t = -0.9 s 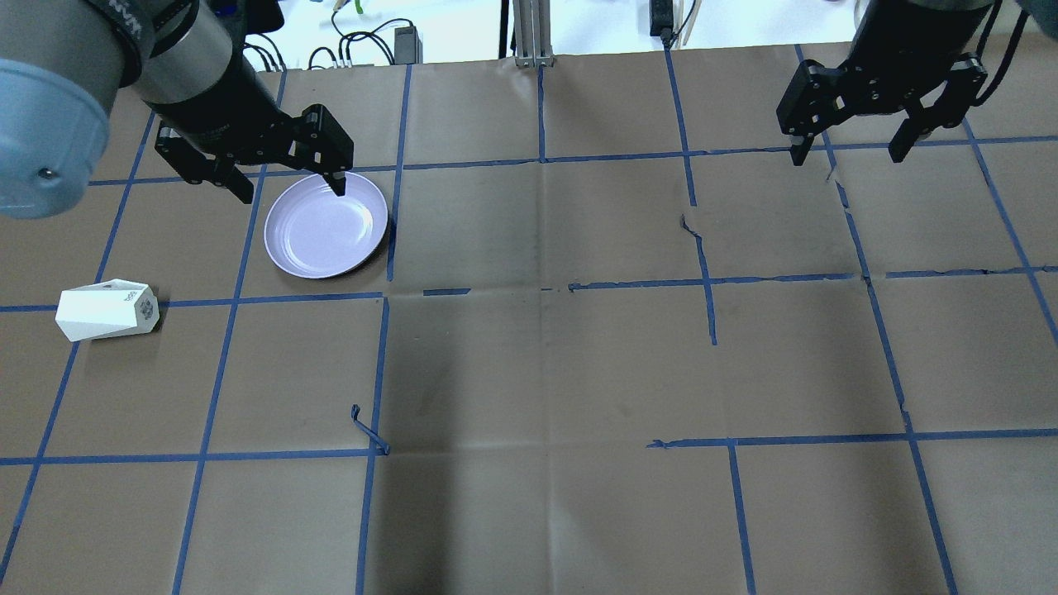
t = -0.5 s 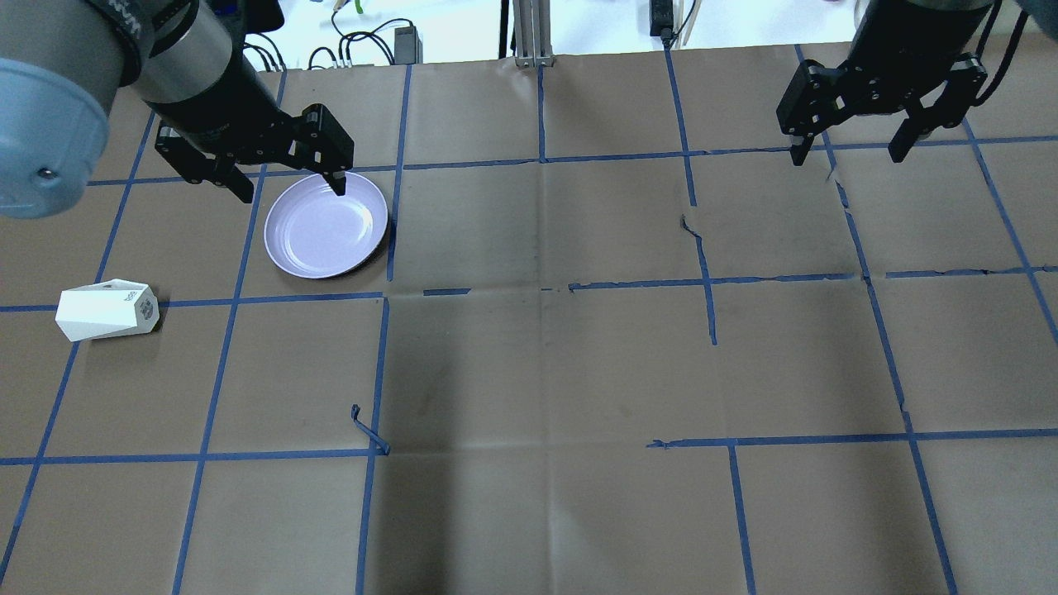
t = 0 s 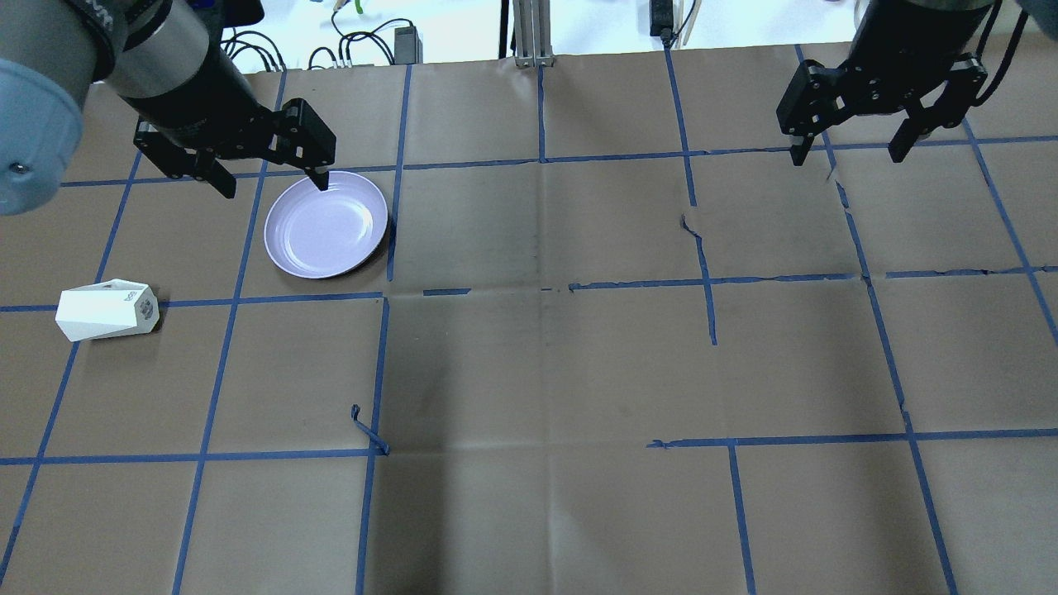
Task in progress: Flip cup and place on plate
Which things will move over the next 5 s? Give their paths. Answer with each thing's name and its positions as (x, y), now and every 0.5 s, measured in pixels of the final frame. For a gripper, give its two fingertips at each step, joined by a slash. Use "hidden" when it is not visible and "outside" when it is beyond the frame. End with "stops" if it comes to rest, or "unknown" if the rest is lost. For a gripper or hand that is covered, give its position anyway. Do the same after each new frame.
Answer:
white faceted cup: (107, 311) (107, 311) (107, 311) (107, 311) (107, 311) (107, 311) (107, 311) (107, 311) (107, 311) (110, 302) (86, 284)
robot's left gripper: (233, 190)/(318, 182) (79, 178)/(159, 174) outside outside outside outside (43, 307)/(40, 290) (83, 318)/(71, 305) (91, 308)/(77, 295) (97, 289)/(87, 280) (84, 274)/(83, 273)

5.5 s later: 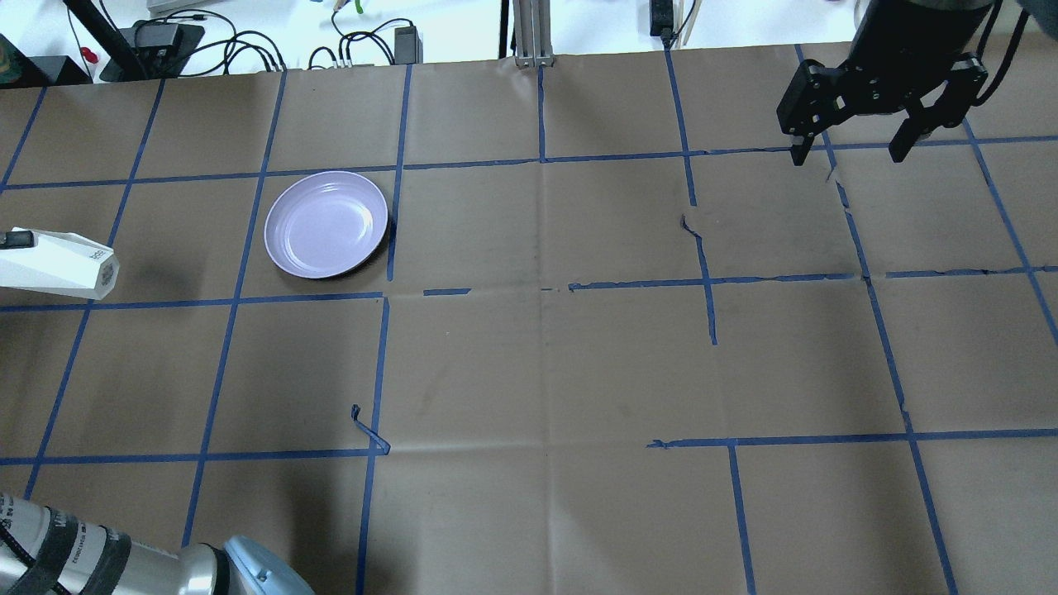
white faceted cup: (58, 264) (85, 219) (125, 183) (208, 175) (284, 173) (306, 221) (312, 221) stops
robot's left gripper: (36, 242)/(36, 241) (35, 190)/(35, 188) (135, 141)/(137, 140) (253, 111)/(256, 110) (304, 147)/(306, 147) (326, 196)/(328, 196) (334, 202)/(340, 202) (287, 189)/(340, 191) (257, 172)/(327, 170) (277, 168)/(355, 156) (274, 180)/(359, 171)

